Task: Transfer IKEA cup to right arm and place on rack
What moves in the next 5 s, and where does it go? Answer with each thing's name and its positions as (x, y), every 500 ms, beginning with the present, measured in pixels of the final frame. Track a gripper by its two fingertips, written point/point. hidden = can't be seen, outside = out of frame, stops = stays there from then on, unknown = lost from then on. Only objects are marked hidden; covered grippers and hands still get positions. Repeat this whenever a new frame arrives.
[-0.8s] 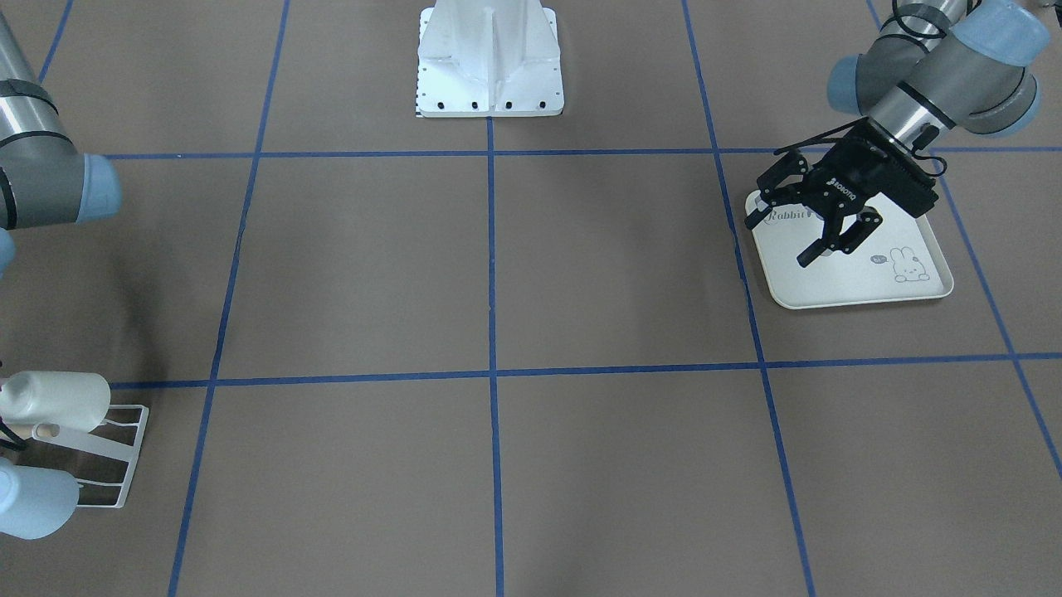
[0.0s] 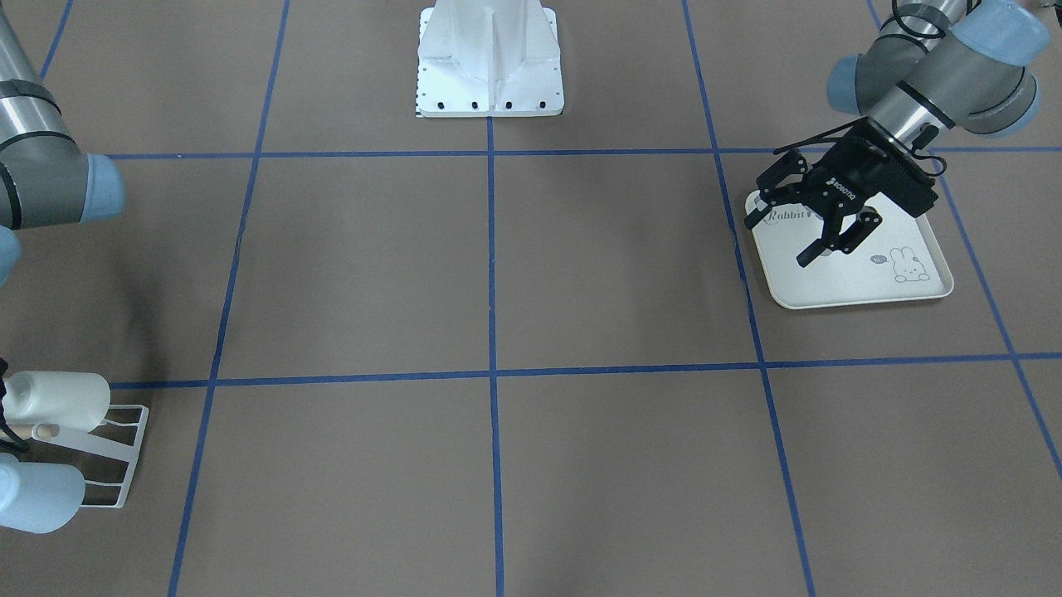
robot's left gripper: (797, 261)/(749, 226) (797, 260)/(748, 225) (798, 259)/(749, 224) (799, 259)/(750, 224) (801, 259)/(752, 224) (838, 256)/(787, 221) (1039, 256)/(966, 225) outside outside stops

